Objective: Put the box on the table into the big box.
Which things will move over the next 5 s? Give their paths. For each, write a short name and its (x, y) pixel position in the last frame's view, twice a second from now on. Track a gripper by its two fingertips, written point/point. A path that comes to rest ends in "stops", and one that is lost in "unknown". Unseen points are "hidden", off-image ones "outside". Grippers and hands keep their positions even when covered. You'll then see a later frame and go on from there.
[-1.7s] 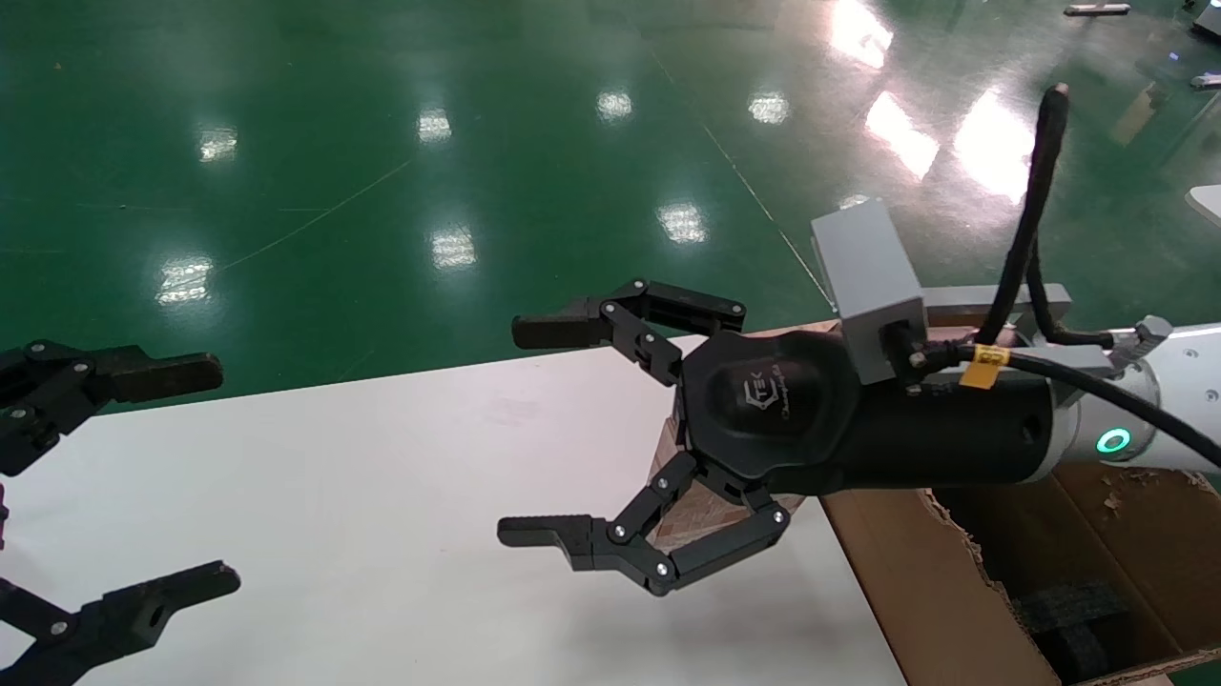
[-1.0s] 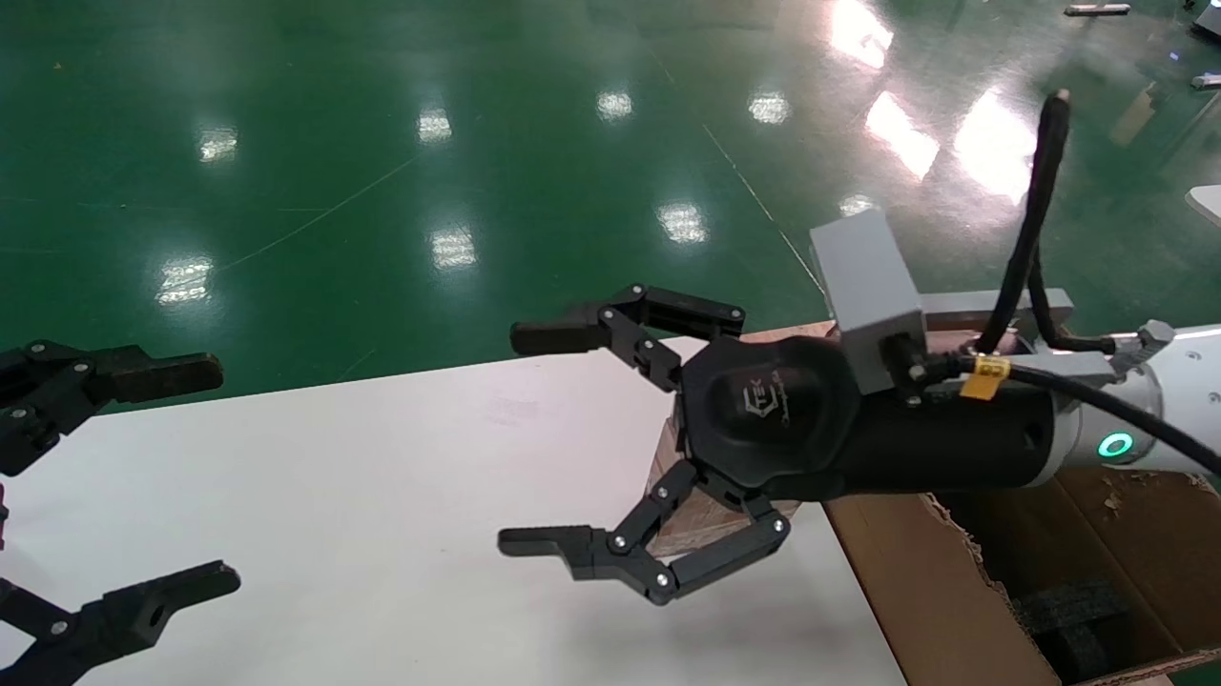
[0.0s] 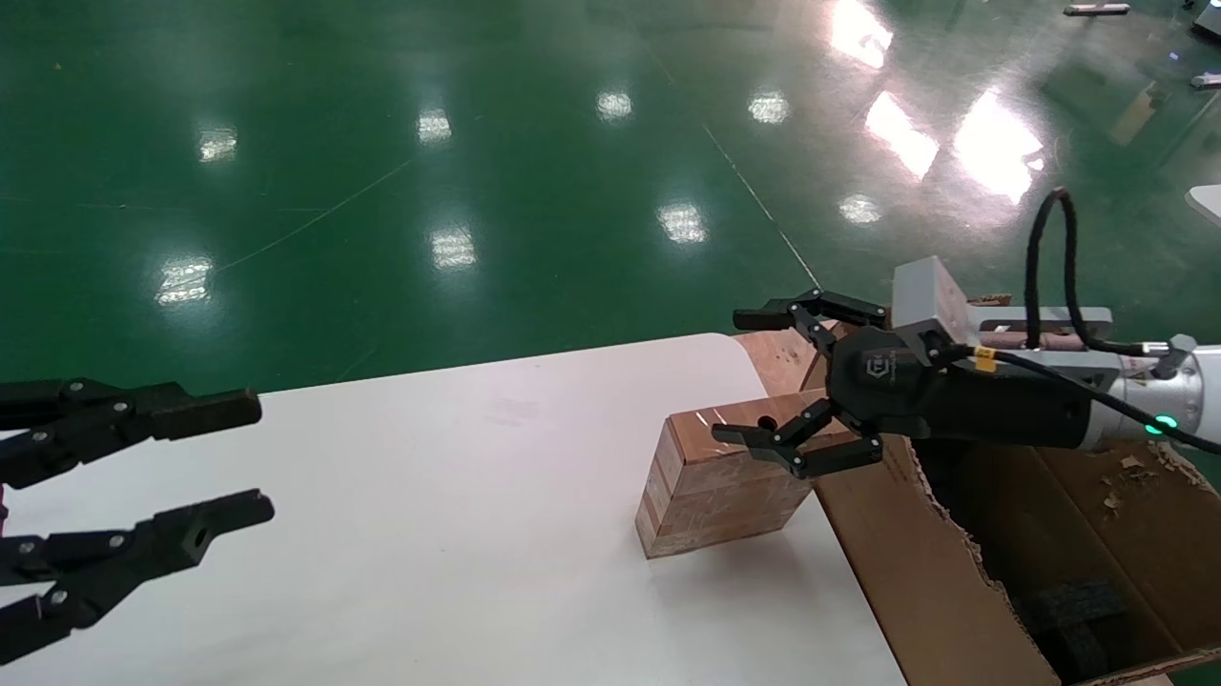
small brown cardboard box with a round hole: (735, 475) (735, 475) (735, 475) (735, 475) (735, 475) (735, 475) (735, 475) (735, 475) (736, 476) (739, 476) (753, 437)
robot's left gripper: (134, 517)/(128, 415) (145, 477)/(143, 444) (146, 465)/(145, 456) (146, 464)/(145, 456) (146, 464)/(145, 456) (146, 464)/(145, 456) (146, 464)/(145, 456) (146, 466)/(145, 454) (143, 488)/(139, 435) (125, 532)/(118, 403) (104, 563)/(97, 387)
robot's right gripper: (704, 429)/(719, 339) (704, 433)/(718, 345) (722, 460)/(733, 373) (746, 464)/(756, 382) (757, 473)/(765, 392) (754, 480)/(760, 399) (753, 486)/(758, 405) (752, 486)/(757, 404) (751, 484)/(755, 407) (745, 473)/(748, 419) (744, 427)/(747, 395)

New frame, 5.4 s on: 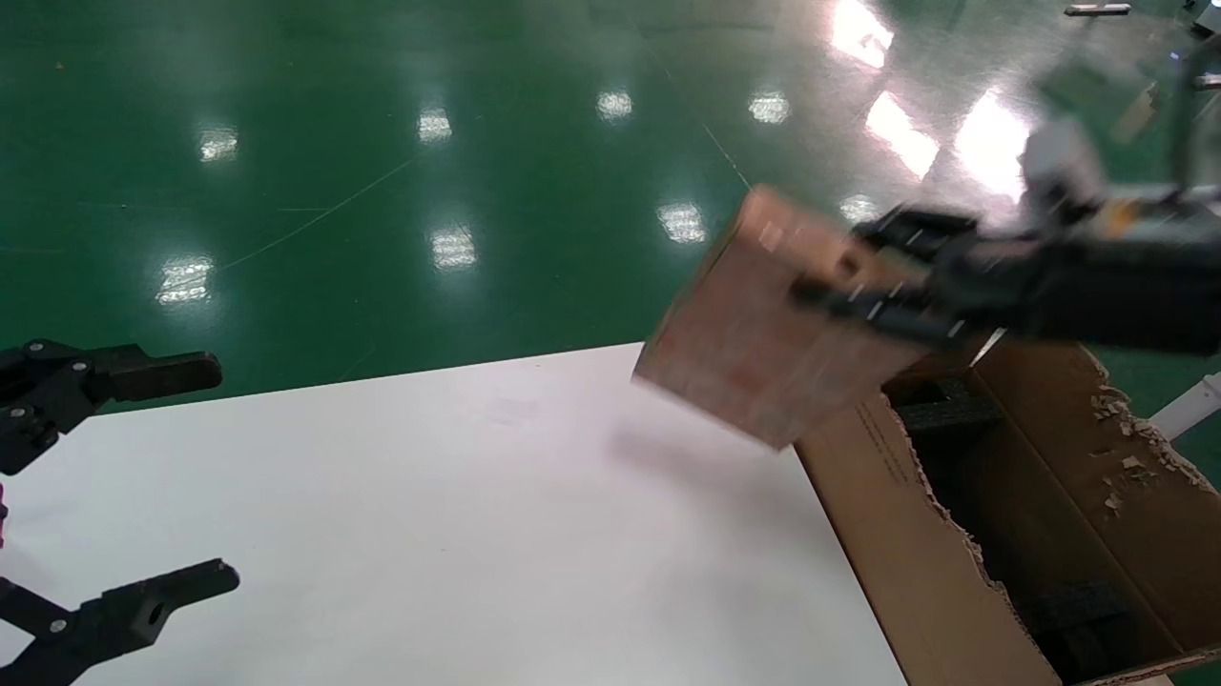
small brown cardboard box with a round hole: (788, 318) (1026, 247) (1091, 387) (1093, 436) (1099, 456) (1102, 463) (1108, 473) (1104, 487) (1099, 497) stops
robot's right gripper: (813, 284)/(824, 256) (1029, 226)/(1050, 209) (1090, 335)/(1114, 324) (1107, 388)/(1132, 382) (1101, 414)/(1126, 408) (1116, 412)/(1143, 407) (1119, 431)/(1148, 428) (1111, 458)/(1138, 455) (1111, 477)/(1138, 474) (1104, 481)/(1131, 477) (1106, 460)/(1133, 456)

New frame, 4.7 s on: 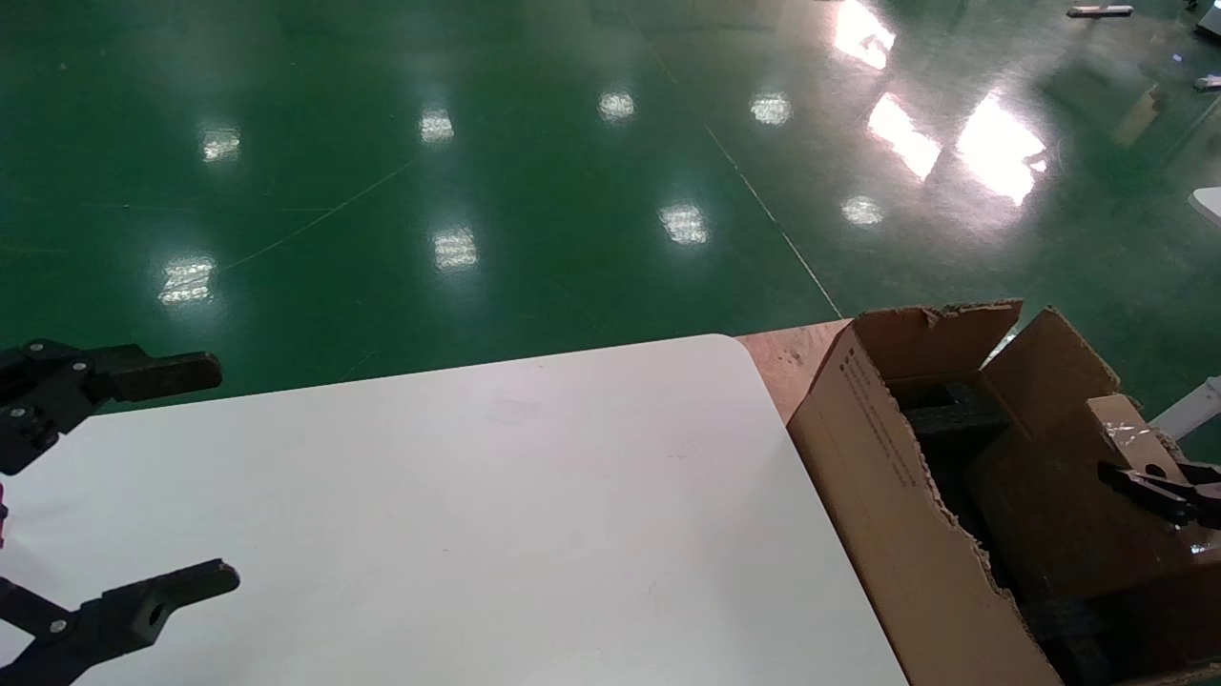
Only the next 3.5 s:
small brown cardboard box with a round hole: (1093, 505) (1087, 492) (1040, 511) (1002, 527) stops
robot's right gripper: (1107, 474)/(1134, 470) (1097, 457)/(1123, 453) (1085, 457)/(1116, 452) (1073, 451)/(1124, 441) (992, 357)/(1053, 329) (895, 205)/(960, 152) (869, 183)/(934, 125) (762, 199)/(817, 131)

